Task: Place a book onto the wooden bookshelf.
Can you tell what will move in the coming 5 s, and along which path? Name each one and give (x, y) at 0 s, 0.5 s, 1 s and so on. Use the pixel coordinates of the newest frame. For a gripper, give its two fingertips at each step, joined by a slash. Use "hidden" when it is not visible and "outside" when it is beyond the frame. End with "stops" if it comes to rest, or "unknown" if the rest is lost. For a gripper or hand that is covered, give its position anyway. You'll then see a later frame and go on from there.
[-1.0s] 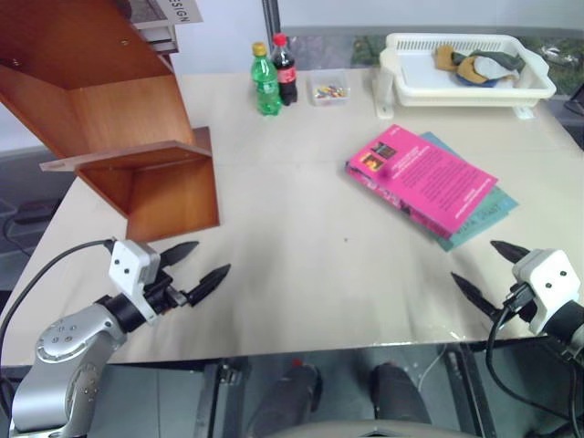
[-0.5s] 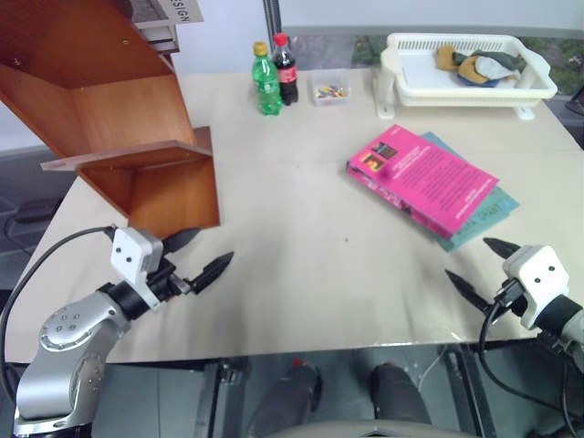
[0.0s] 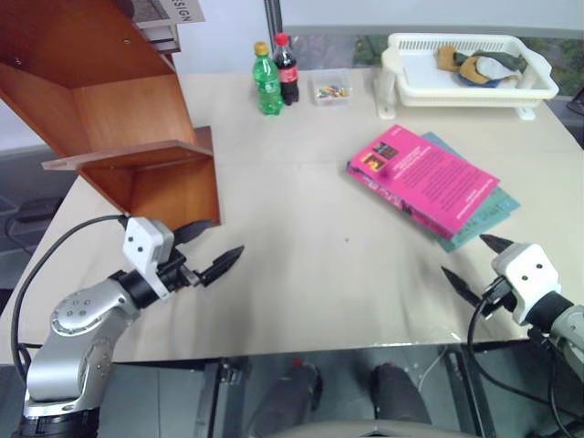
pink book: (422, 179) (422, 179) (410, 176) (399, 172) (394, 167) (388, 165) (383, 163) (390, 163) (388, 161) (387, 161) (363, 143)
teal book: (441, 189) (441, 189) (429, 185) (420, 181) (414, 178) (408, 178) (404, 179) (410, 180) (409, 178) stops
left gripper: (214, 221)/(245, 245) (226, 221)/(256, 246) (247, 224)/(274, 255) (252, 231)/(275, 267) (254, 235)/(275, 274) (258, 239)/(277, 282) (271, 230)/(287, 265) (321, 192)/(331, 189) (364, 180)/(371, 163) (360, 179)/(363, 163) (328, 160)/(334, 156)
right gripper: (441, 266)/(479, 235) (458, 257)/(473, 249) (454, 237)/(458, 235) (426, 236)/(431, 235) (411, 230)/(416, 227) (389, 228)/(393, 225) (369, 232)/(381, 223) (385, 241)/(426, 208) (398, 221)/(447, 188) (399, 221)/(449, 189) (388, 221)/(434, 187)

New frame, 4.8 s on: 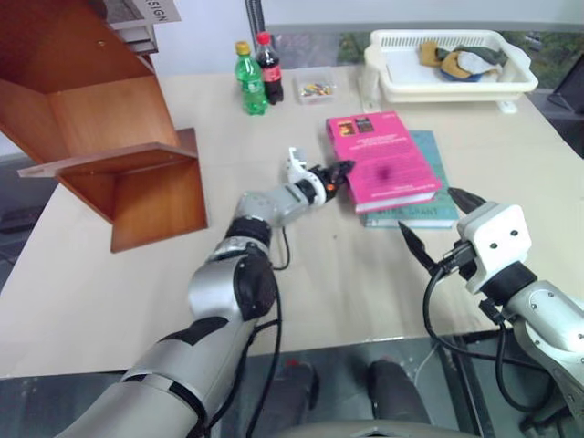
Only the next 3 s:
pink book: (382, 161) (334, 117) (237, 81) (114, 127) (105, 142) (93, 156) (86, 154)
teal book: (405, 178) (402, 177) (397, 176) (400, 177) (392, 176) (386, 175) (386, 175)
left gripper: (352, 177)/(355, 162) (292, 134)/(302, 146) (175, 70)/(188, 95) (64, 115)/(75, 135) (62, 131)/(70, 152) (47, 145)/(73, 187) (24, 122)/(74, 175)
right gripper: (398, 221)/(447, 188) (374, 221)/(413, 185) (344, 217)/(371, 174) (323, 181)/(347, 120) (333, 181)/(356, 114) (340, 183)/(362, 111) (335, 180)/(354, 120)

